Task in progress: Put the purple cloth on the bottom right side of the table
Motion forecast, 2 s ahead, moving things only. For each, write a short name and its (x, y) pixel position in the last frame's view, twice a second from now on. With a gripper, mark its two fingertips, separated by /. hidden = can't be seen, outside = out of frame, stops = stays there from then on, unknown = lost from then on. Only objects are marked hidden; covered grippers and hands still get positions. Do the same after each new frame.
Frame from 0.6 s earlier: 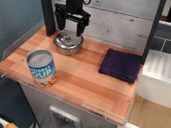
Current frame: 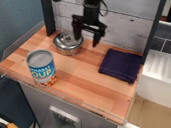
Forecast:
purple cloth: (121, 65) (121, 65) (121, 65) (114, 74) (100, 90)
black robot gripper: (77, 40)/(94, 47) (97, 54)/(115, 62) (103, 60)/(121, 67) (95, 67)/(113, 76) (81, 80)/(98, 91)

